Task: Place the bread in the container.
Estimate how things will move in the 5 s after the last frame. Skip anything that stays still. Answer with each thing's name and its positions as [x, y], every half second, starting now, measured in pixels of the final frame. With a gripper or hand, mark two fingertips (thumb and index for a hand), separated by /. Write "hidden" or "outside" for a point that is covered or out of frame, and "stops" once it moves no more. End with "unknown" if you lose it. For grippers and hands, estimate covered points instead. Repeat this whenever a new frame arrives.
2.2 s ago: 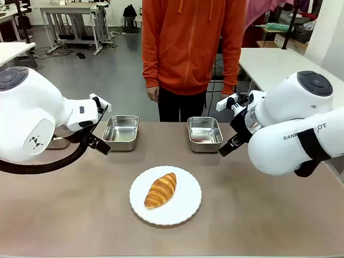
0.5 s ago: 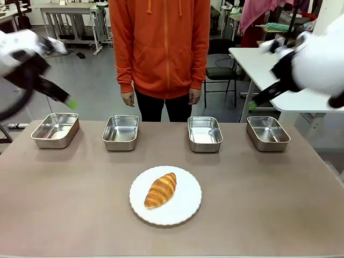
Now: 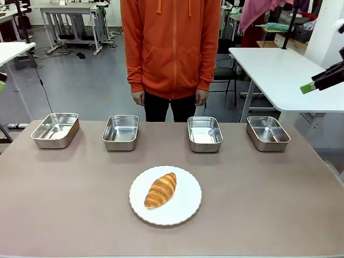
robot's left gripper: [4, 88]/[7, 80] [8, 89]/[11, 80] outside outside outside stops
robot's right gripper: [312, 82]/[301, 90] [310, 83]/[299, 91] [324, 78]/[314, 86] [336, 71]/[328, 77] [339, 68]/[331, 73] stops

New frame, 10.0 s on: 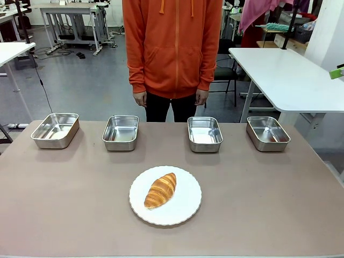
hand on the left: [145, 103]/[146, 106] [145, 103]/[146, 106] [146, 103]/[146, 106] [146, 103]/[146, 106] [146, 103]/[146, 106] [146, 103]/[146, 106] [146, 103]/[146, 106] [146, 103]/[146, 106] [150, 102]/[150, 105] [158, 102]/[158, 105] [161, 103]/[161, 106]
hand on the right: [197, 102]/[196, 105] [197, 102]/[196, 105] [197, 102]/[196, 105] [197, 102]/[196, 105] [198, 102]/[197, 105] [197, 102]/[196, 105] [197, 102]/[196, 105] [209, 103]/[211, 108] [236, 107]/[244, 114] [249, 111]/[260, 116] [250, 112]/[260, 116]

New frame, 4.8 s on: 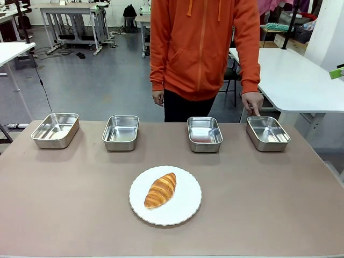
hand on the left: [162, 103]/[162, 106] [160, 104]/[160, 107] [148, 105]/[148, 108] [147, 104]/[147, 108] stops
robot's right gripper: [338, 70]/[330, 75] [337, 70]/[329, 74] [280, 52]/[262, 50] [224, 115]/[198, 111] [216, 138]/[189, 133] [213, 137]/[186, 132] [183, 164]/[155, 154] [174, 182]/[148, 171] [174, 191]/[150, 178] [177, 197]/[154, 183] [176, 197]/[153, 184]

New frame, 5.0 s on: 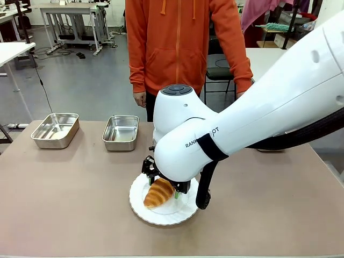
golden croissant: [160, 190] [160, 191] [159, 190] [161, 184] [171, 170] [220, 130] [253, 116] [267, 120] [275, 124] [276, 128] [272, 128]
robot's right gripper: [176, 197]/[153, 184] [172, 199]/[153, 189] [171, 199]/[154, 190] [171, 199]/[154, 190] [177, 177]/[159, 168] [227, 128]/[205, 121] [268, 121]/[247, 119] [267, 123]/[246, 121] [286, 122]/[268, 120] [280, 129]/[265, 128] [277, 128]/[260, 128]

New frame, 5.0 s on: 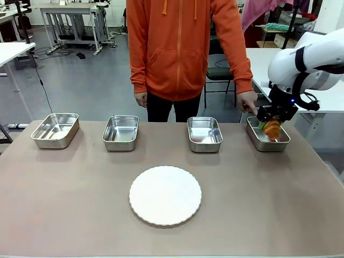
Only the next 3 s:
hand on the right: [243, 111]/[258, 116] [243, 111]/[257, 116] [244, 112]/[258, 116] [245, 111]/[259, 115] [214, 107]/[217, 111] [203, 104]/[203, 108] [197, 104]/[197, 108]
robot's right gripper: [277, 128]/[260, 128] [279, 123]/[259, 124] [279, 124]/[259, 124] [279, 124]/[259, 124] [278, 116]/[257, 117] [277, 125]/[252, 126] [278, 132]/[253, 133]

